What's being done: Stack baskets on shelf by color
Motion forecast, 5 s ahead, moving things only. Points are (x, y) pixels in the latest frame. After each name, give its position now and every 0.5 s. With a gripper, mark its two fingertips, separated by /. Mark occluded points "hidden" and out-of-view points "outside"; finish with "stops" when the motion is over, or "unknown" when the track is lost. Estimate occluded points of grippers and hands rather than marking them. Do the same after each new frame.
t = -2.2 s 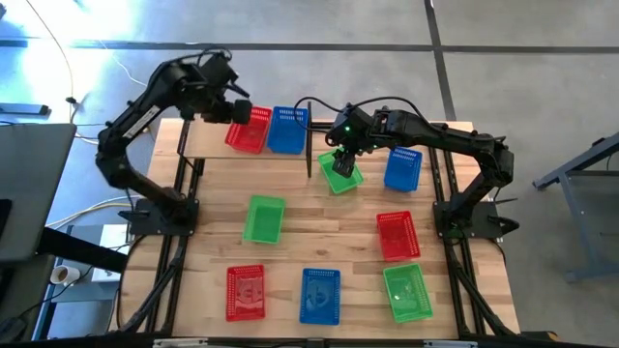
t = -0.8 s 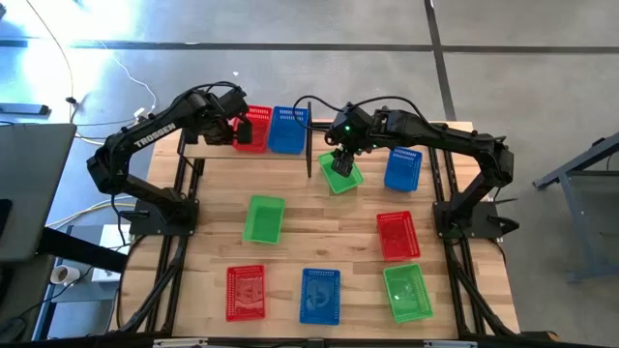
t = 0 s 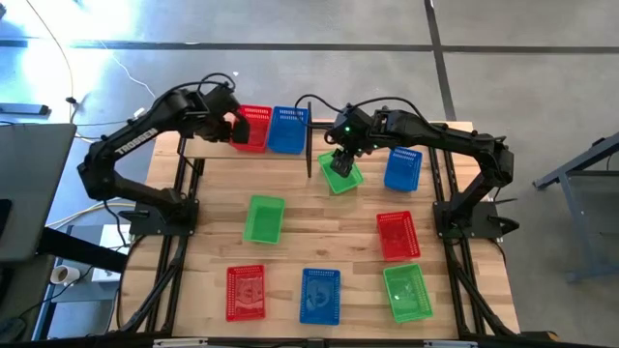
robot's left gripper: (226, 136)/(227, 136) (233, 149)/(234, 150) (241, 170)/(242, 171) (243, 193)/(245, 195) (246, 205)/(246, 213) (258, 228)/(258, 237) (264, 238)/(263, 247) (264, 238)/(263, 247) (263, 239)/(262, 248) (264, 244)/(263, 244) (260, 248)/(260, 248)
robot's right gripper: (333, 156)/(339, 146) (338, 160)/(347, 152) (340, 162)/(350, 155) (338, 168)/(348, 162) (337, 168)/(347, 162) (337, 171)/(346, 163) (346, 157)/(355, 149) stops

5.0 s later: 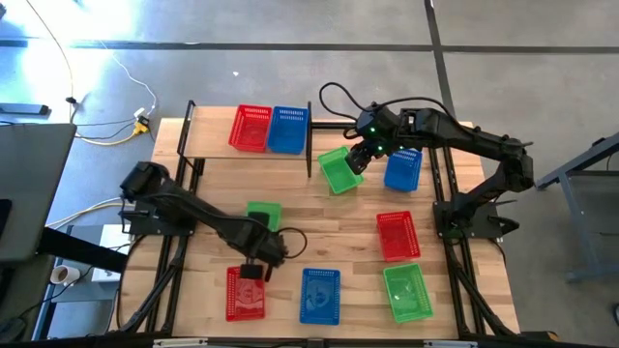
green plastic basket: (262, 225) (247, 216) (223, 191) (218, 171) (217, 141) (209, 114) (204, 112) (205, 120) (207, 124) stops
robot's left gripper: (260, 248)/(260, 248) (242, 239)/(242, 239) (217, 216)/(217, 216) (219, 198)/(219, 198) (223, 167)/(223, 167) (211, 138)/(211, 138) (205, 142)/(205, 142) (205, 148)/(205, 148) (208, 150)/(208, 150) stops

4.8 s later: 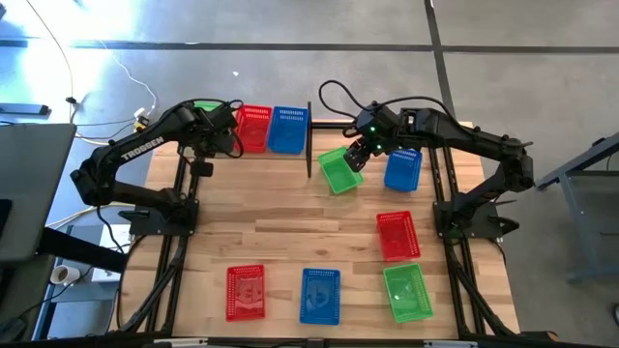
robot's left gripper: (209, 150)/(209, 150) (209, 148)/(208, 152) (208, 147)/(208, 152) (206, 145)/(206, 150) (205, 139)/(205, 144) (206, 141)/(206, 145) (219, 156)/(220, 161) (225, 168)/(226, 173) (234, 172)/(235, 176) stops
robot's right gripper: (347, 151)/(356, 143) (347, 151)/(356, 143) (347, 151)/(356, 143) (347, 152)/(356, 144) (347, 152)/(356, 144) (347, 153)/(356, 145) (362, 157)/(373, 153) (386, 154)/(399, 149) (396, 170)/(408, 166) (363, 197)/(375, 195) (345, 227)/(355, 227)

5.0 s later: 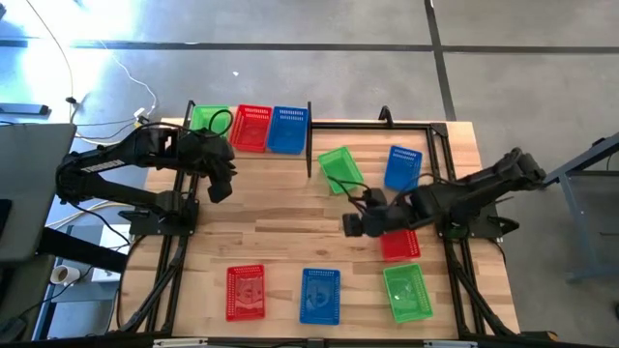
blue plastic basket: (320, 296) (320, 296) (320, 296) (320, 296) (326, 299) (319, 286) (302, 244) (287, 195) (289, 147) (298, 104) (297, 102)
robot's left gripper: (235, 169)/(237, 173) (236, 169)/(237, 173) (235, 176)/(237, 180) (234, 188)/(235, 192) (234, 190)/(235, 194) (234, 184)/(236, 189) stops
robot's right gripper: (344, 229)/(354, 228) (338, 265)/(348, 263) (334, 282)/(344, 279) (332, 286)/(343, 283) (336, 284)/(336, 283) (326, 272)/(326, 272) (312, 227)/(312, 227) (298, 178)/(298, 178) (303, 132)/(303, 132) (316, 90)/(316, 90) (312, 82)/(312, 82)

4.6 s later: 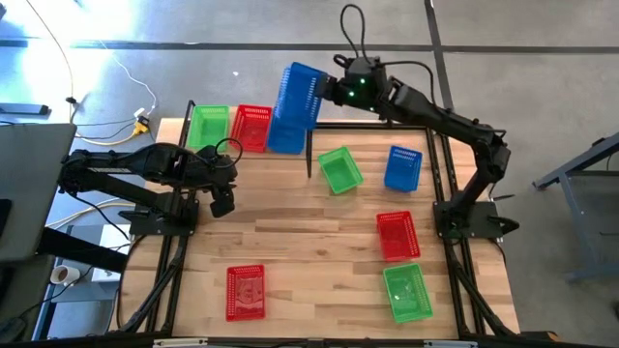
blue plastic basket: (300, 96) (296, 104) (293, 112) (291, 118) (291, 120) (291, 122) stops
robot's right gripper: (315, 86)/(315, 86) (312, 86)/(312, 86) (302, 110)/(302, 110) (306, 110)/(306, 110) (307, 113)/(307, 113) (306, 112)/(308, 113) (304, 107)/(308, 108) (307, 87)/(311, 86) (305, 88)/(308, 84) (298, 101)/(301, 93) (300, 105)/(303, 97)

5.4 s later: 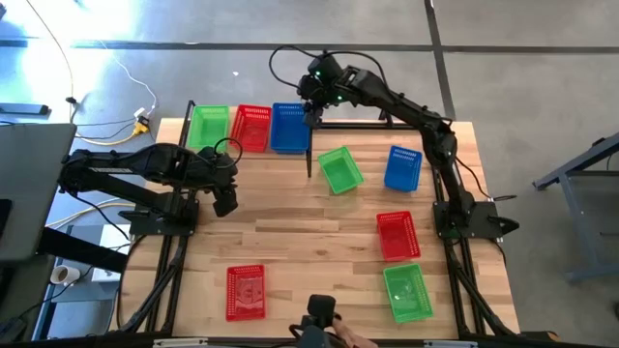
robot's left gripper: (235, 181)/(237, 186) (235, 181)/(237, 186) (235, 185)/(237, 189) (234, 192)/(236, 195) (234, 194)/(236, 198) (234, 201)/(237, 205) (226, 222)/(235, 227) (213, 248)/(223, 251) (218, 272)/(228, 275) (223, 281)/(233, 283) (230, 289)/(236, 290)
robot's right gripper: (301, 108)/(303, 100) (302, 99)/(304, 96) (315, 133)/(316, 129) (327, 159)/(327, 158) (348, 175)/(348, 174) (365, 182)/(366, 181) (378, 183)/(378, 182) (376, 183)/(376, 182) stops

